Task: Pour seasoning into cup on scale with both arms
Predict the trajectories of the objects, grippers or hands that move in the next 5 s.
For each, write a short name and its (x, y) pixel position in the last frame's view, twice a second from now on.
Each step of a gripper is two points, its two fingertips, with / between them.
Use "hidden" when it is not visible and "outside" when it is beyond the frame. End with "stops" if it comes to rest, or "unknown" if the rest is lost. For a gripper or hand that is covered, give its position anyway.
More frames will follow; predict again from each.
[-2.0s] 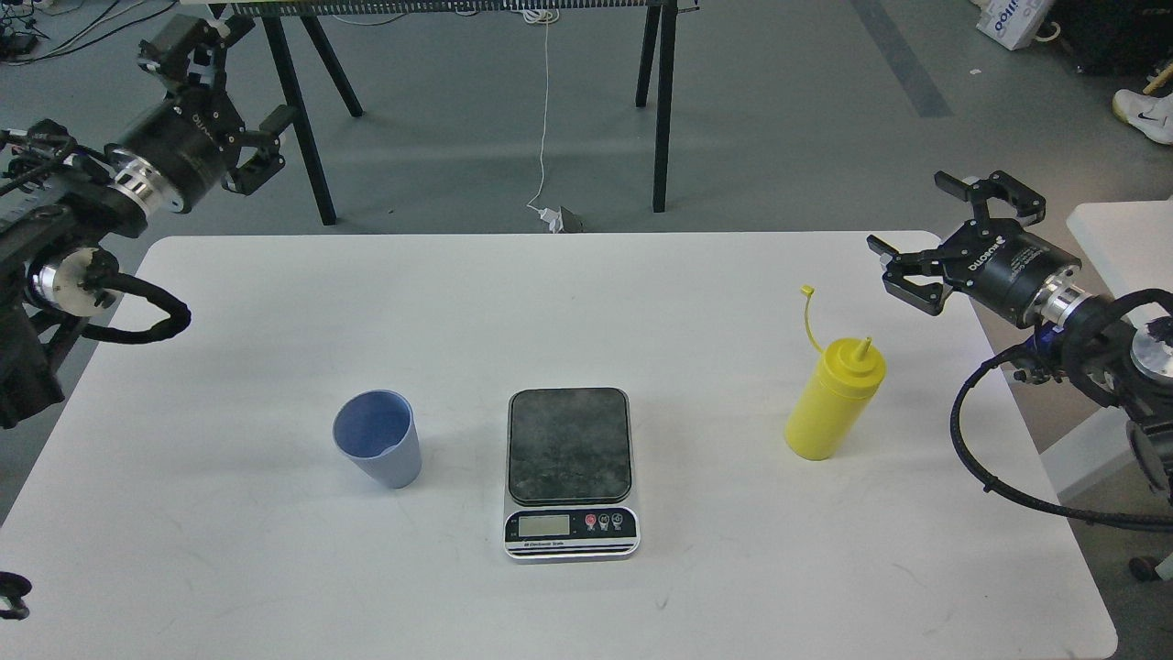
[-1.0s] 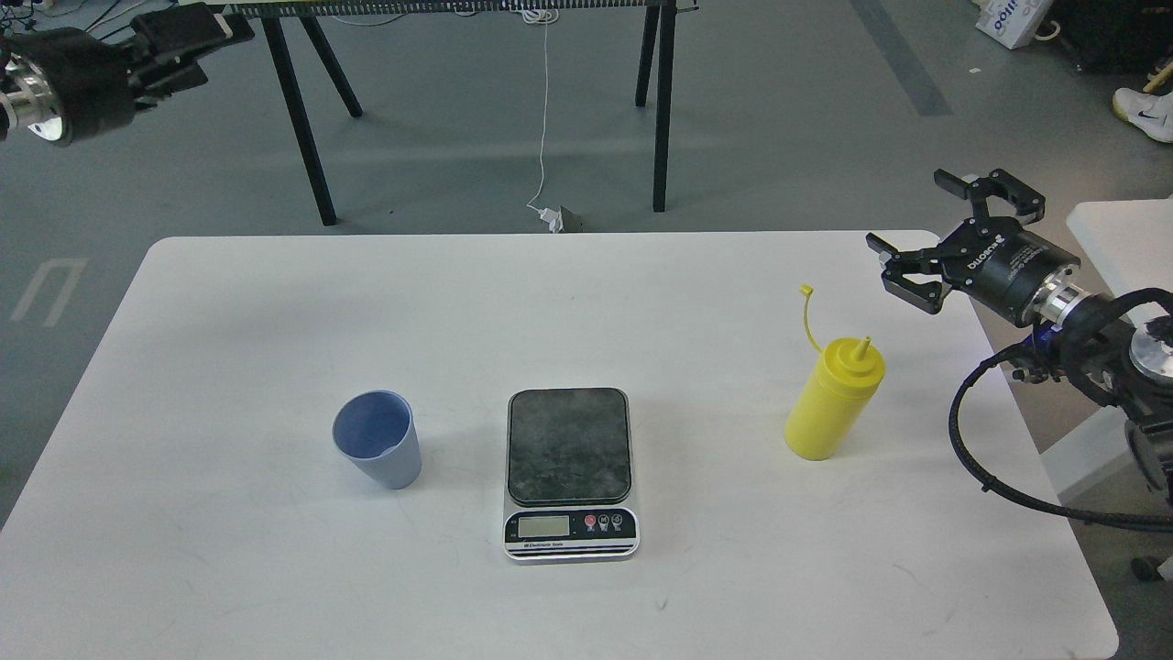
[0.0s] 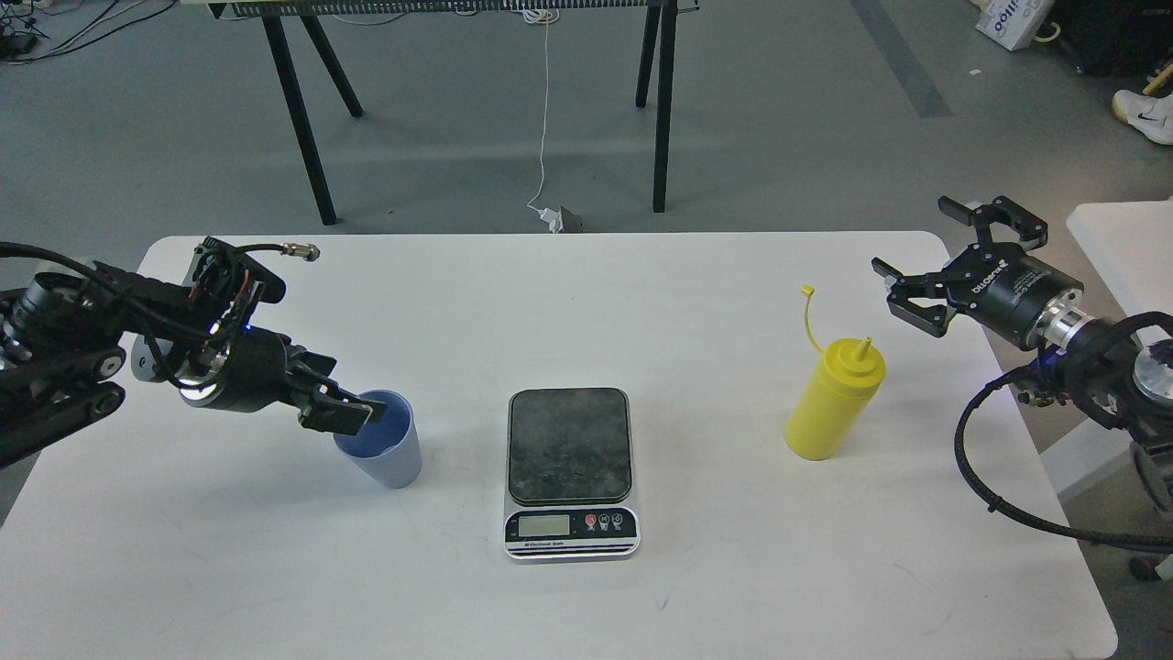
blue plastic cup: (378, 438) (378, 438) (378, 438) (381, 440) (399, 404) (518, 381) (531, 399) (547, 416) (556, 418) stops
robot's left gripper: (382, 415)/(337, 373) (398, 425)/(355, 385) (381, 431)/(355, 407) (369, 421)/(369, 421) (383, 391)/(383, 391) (522, 345)/(522, 345) (516, 376)/(516, 376) (535, 395)/(534, 393) (545, 403)/(530, 386) (566, 388)/(525, 359) (427, 84)/(405, 137)
robot's right gripper: (944, 202)/(882, 256) (952, 201)/(889, 256) (955, 207)/(892, 262) (956, 221)/(894, 274) (955, 222)/(894, 275) (957, 220)/(895, 273) (953, 224)/(892, 277) (956, 225)/(895, 277) (959, 231)/(897, 282) (956, 222)/(894, 275) (1040, 112)/(960, 171)

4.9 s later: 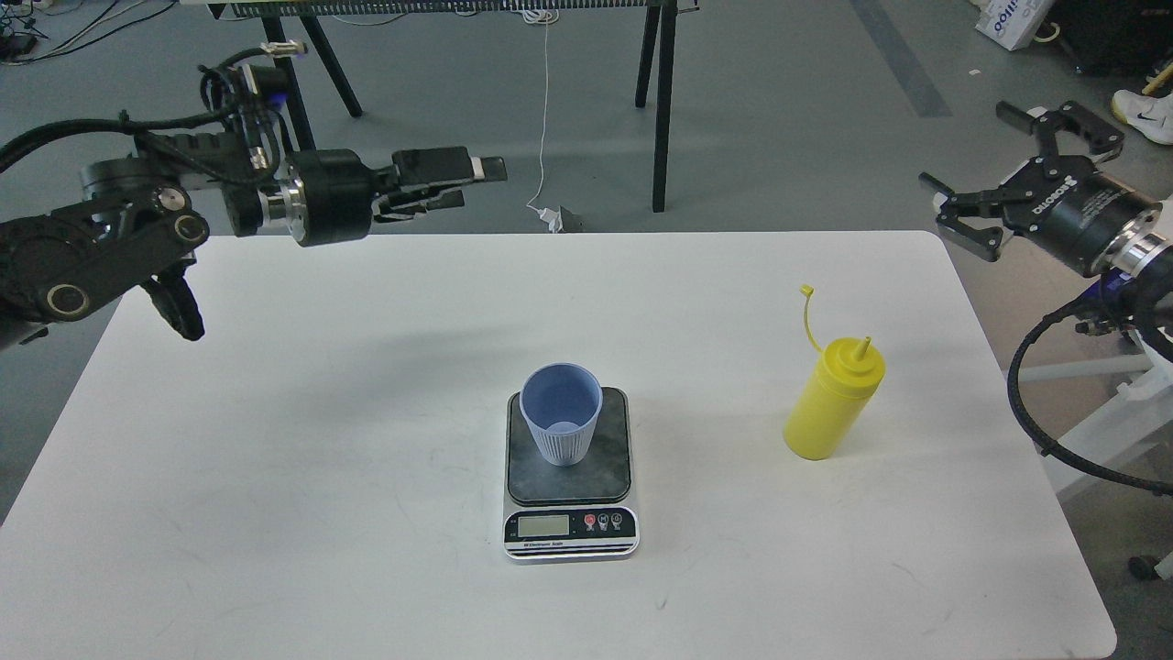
yellow squeeze bottle: (834, 398) (834, 398) (834, 398) (834, 398) (834, 398) (831, 398) (818, 396) (777, 221) (651, 195) (598, 197) (563, 215)
robot's left gripper: (488, 152)/(452, 183) outside/(279, 47) outside/(282, 60) outside/(284, 75) outside/(284, 77) outside/(285, 81) (256, 1)/(288, 83) outside/(288, 81) (239, 11)/(279, 91) (204, 35)/(253, 111) (201, 32)/(252, 109)
robot's right gripper: (1014, 102)/(938, 166) (1036, 308)/(969, 355) (959, 396)/(901, 440) (912, 398)/(857, 441) (864, 381)/(812, 425) (849, 394)/(798, 437) (808, 410)/(803, 414) (785, 221)/(784, 222) (649, 160)/(649, 161) (600, 143)/(602, 144) (555, 173)/(556, 173)

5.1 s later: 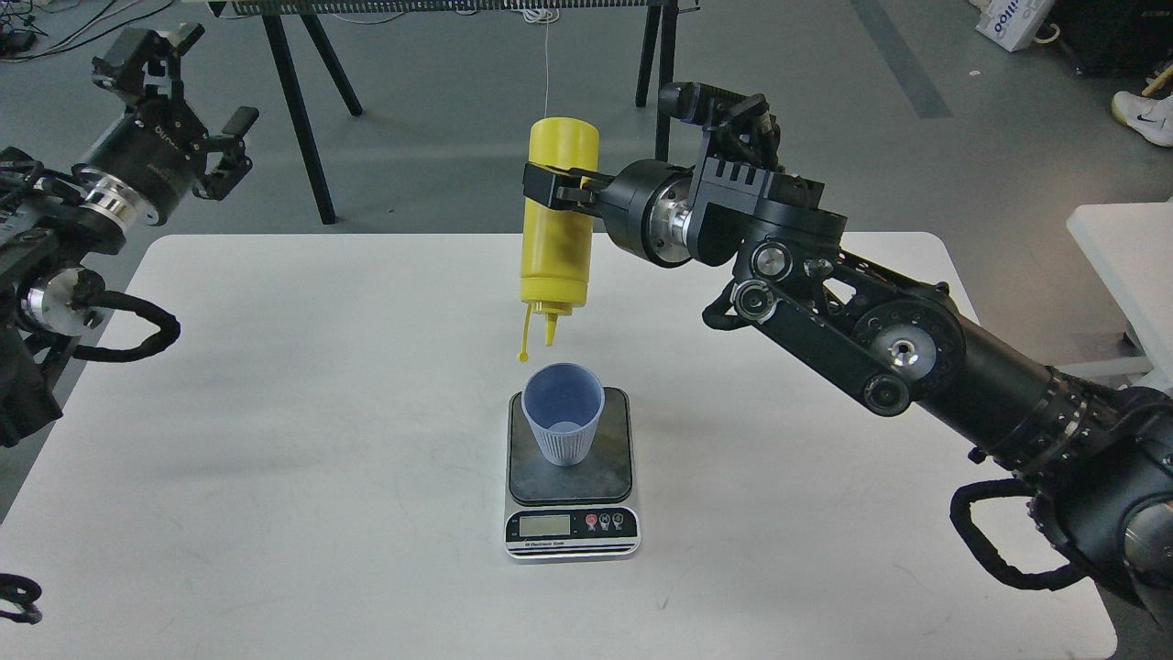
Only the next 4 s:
yellow squeeze bottle: (557, 218) (550, 216) (606, 39) (836, 46) (858, 319) (824, 397) (821, 420) stops
robot's left gripper: (201, 33)/(252, 109) (201, 38)/(251, 114) (178, 35)/(229, 112) (183, 38)/(231, 115) (195, 61)/(242, 136) (196, 63)/(242, 137) (206, 66)/(252, 140) (204, 65)/(250, 139) (215, 91)/(258, 162)
robot's right gripper: (553, 174)/(555, 175) (544, 176)/(546, 176) outside (849, 94)/(847, 95) (845, 324)/(842, 327) (816, 398)/(802, 411) (844, 401)/(794, 451) (883, 438)/(833, 487) (1046, 261)/(974, 320)

